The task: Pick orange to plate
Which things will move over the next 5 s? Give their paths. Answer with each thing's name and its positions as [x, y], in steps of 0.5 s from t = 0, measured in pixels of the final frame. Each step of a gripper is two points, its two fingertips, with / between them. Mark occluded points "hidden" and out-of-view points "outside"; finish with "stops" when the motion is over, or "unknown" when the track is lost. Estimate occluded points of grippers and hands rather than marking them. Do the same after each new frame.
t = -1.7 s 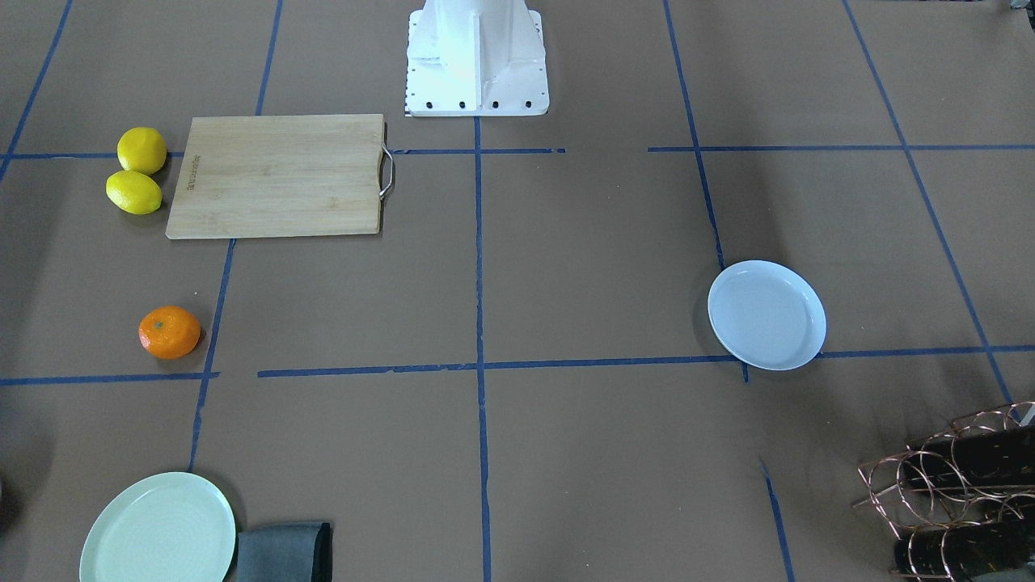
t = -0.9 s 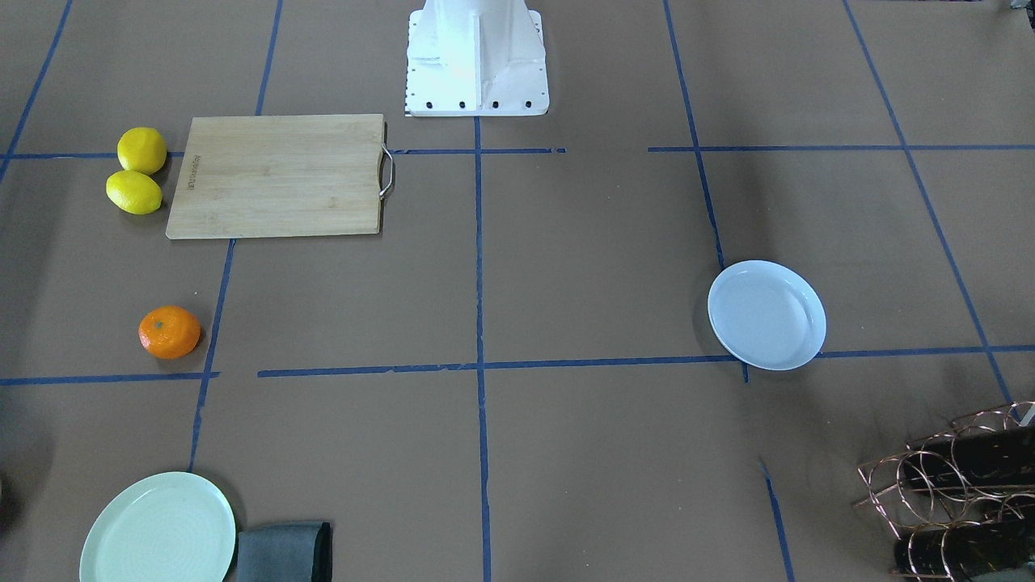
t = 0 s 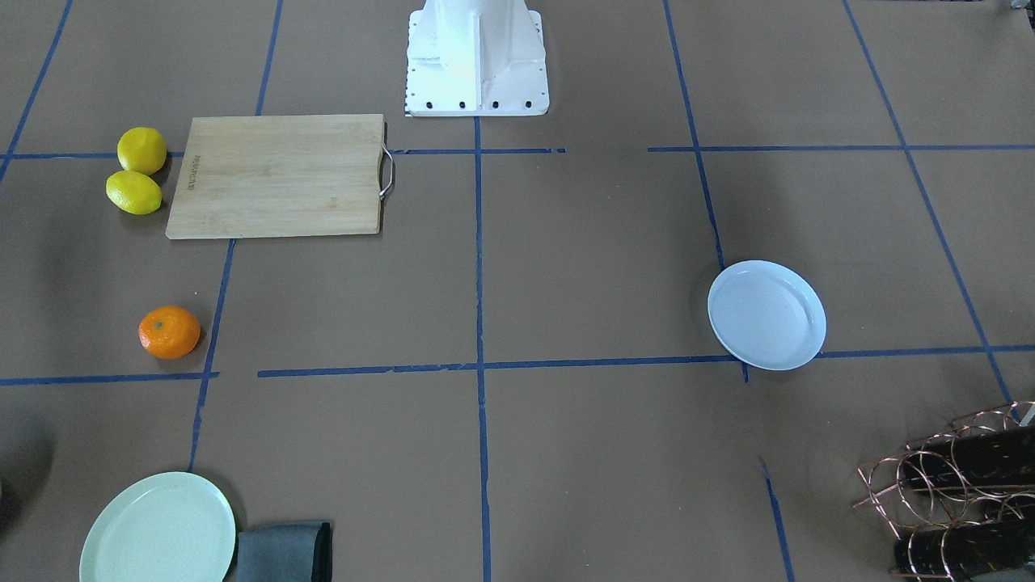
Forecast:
pale blue plate: [767, 315] [767, 315] [767, 315] [767, 315] [767, 315] [765, 312] [764, 308] [754, 309] [688, 334] [565, 350] [514, 356]
robot's left gripper: outside outside/[1014, 264] [931, 289]/[875, 277] [853, 295]/[805, 290] [839, 309]/[798, 306] [819, 308]/[783, 305] [799, 305]/[792, 304] [825, 308]/[824, 308] [758, 331]/[756, 332] [592, 333]/[591, 333] [537, 332]/[535, 332]
robot's right gripper: outside outside outside outside outside outside outside outside [34, 337]/outside [125, 353]/[54, 356] [144, 351]/[74, 355]

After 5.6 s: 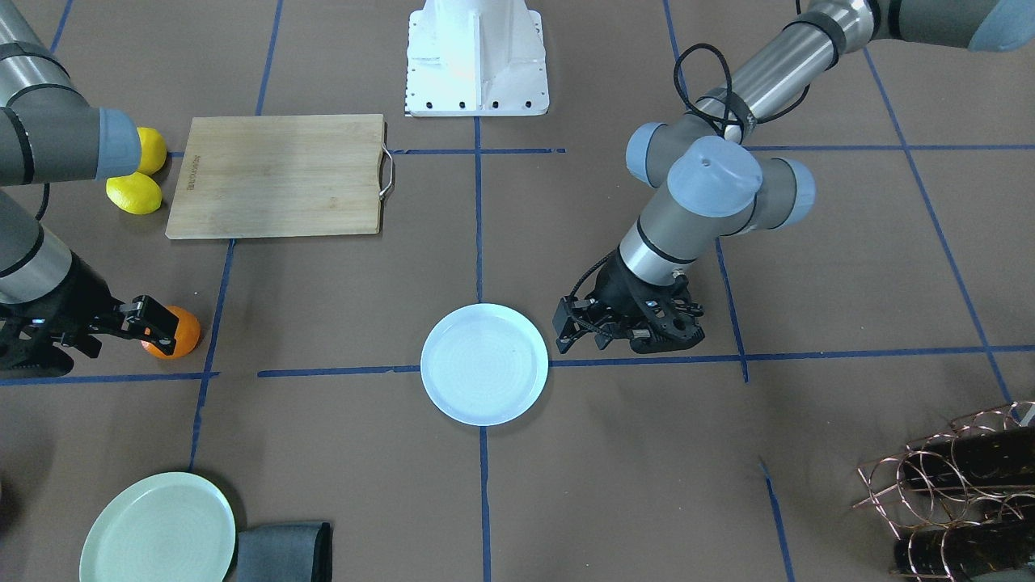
orange: [170, 333] [170, 333] [170, 333] [178, 334] [196, 338] [214, 341] [302, 345] [443, 349] [482, 358] [506, 368] [529, 378]
robot's left gripper: [594, 343]/[562, 345] [669, 351]/[614, 353] [684, 356]/[628, 357] [688, 358]/[633, 360] [693, 360]/[637, 362] [784, 377]/[723, 372] [924, 382]/[851, 361] [993, 380]/[914, 360] [1008, 378]/[928, 358] [1012, 378]/[934, 361] outside/[965, 351]
robot's right gripper: [169, 349]/[100, 352] [193, 342]/[126, 344] [200, 340]/[135, 341] [199, 339]/[136, 340] [201, 339]/[151, 340] [245, 346]/[193, 349] [348, 356]/[296, 359] [468, 363]/[418, 365] [507, 348]/[458, 351] [510, 358]/[445, 361] [349, 393]/[270, 400]

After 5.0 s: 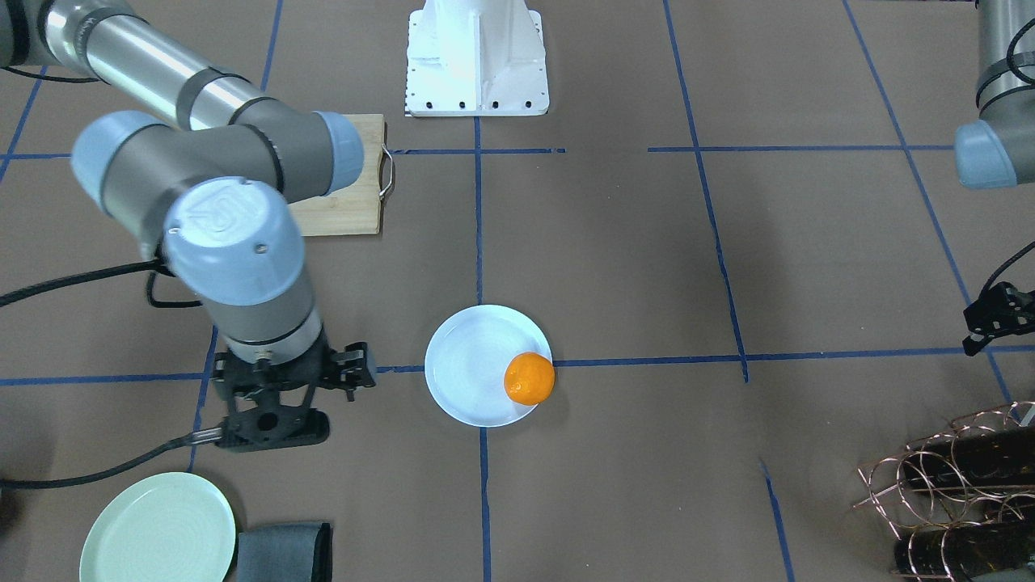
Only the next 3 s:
robot's left gripper: outside/[965, 351] outside outside outside outside outside outside
robot's right gripper: [349, 393]/[270, 400] [82, 406]/outside outside outside outside outside outside

